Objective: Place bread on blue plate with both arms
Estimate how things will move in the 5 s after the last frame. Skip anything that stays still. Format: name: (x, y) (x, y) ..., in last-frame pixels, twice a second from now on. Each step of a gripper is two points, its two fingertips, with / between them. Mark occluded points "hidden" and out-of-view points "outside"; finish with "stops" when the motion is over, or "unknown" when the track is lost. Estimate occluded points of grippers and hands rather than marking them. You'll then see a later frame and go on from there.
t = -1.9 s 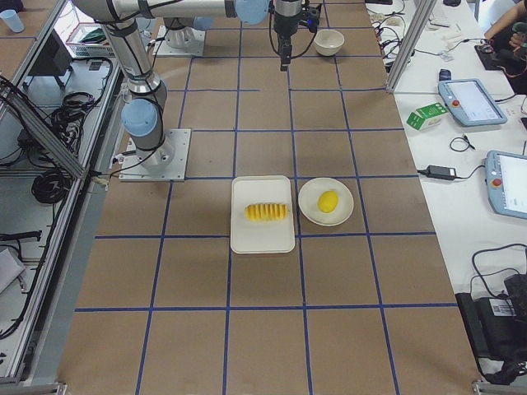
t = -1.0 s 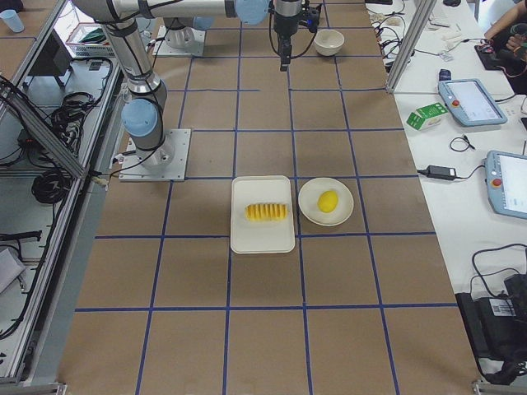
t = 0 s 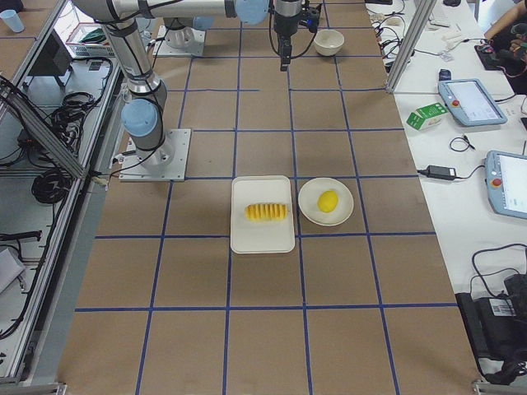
blue plate: hidden hidden hidden hidden hidden hidden hidden hidden hidden (305, 48) (294, 67)
robot's left gripper: outside outside outside outside outside outside outside outside outside (301, 38)/(301, 38) (296, 60)/(296, 60)
robot's right gripper: (281, 54)/(283, 70) (281, 54)/(284, 70) (281, 54)/(284, 70) (281, 54)/(284, 70) (281, 54)/(283, 70) (281, 54)/(283, 70) (281, 54)/(283, 70) (281, 54)/(283, 70) (281, 54)/(283, 71) (282, 59)/(285, 76) (281, 104)/(286, 124)

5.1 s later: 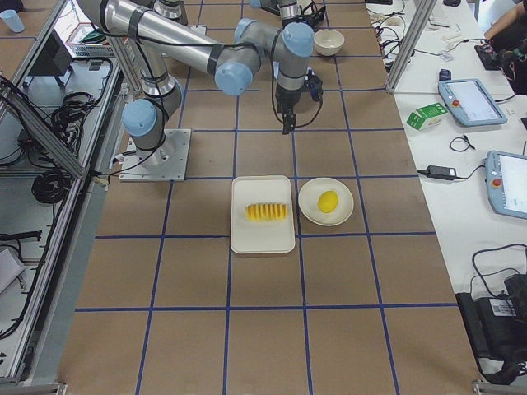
ridged yellow bread: (267, 211) (267, 211) (267, 211) (266, 210) (264, 207) (263, 203) (272, 162) (281, 121) (285, 98) (286, 89) (287, 82)
blue plate: (292, 71) (290, 78) (288, 86) stops
robot's left gripper: (296, 62)/(296, 62) (293, 72)/(293, 72) (294, 73)/(294, 74) (298, 59)/(299, 65) (300, 34)/(302, 44) outside/(295, 7) outside outside stops
robot's right gripper: (280, 114)/(285, 134) (274, 162)/(278, 183) (272, 188)/(276, 210) (271, 197)/(275, 219) (269, 208)/(272, 225) (268, 205)/(268, 210) (275, 176)/(275, 180) (286, 124)/(287, 127) (291, 89)/(291, 91) (292, 76)/(292, 79) (290, 82)/(291, 87)

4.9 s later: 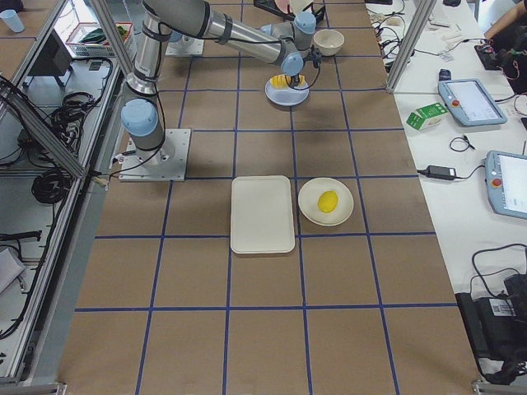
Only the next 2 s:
robot's right gripper: (291, 82)/(291, 86) (294, 73)/(296, 88) (306, 62)/(307, 78) (294, 46)/(298, 63) (287, 53)/(291, 69)

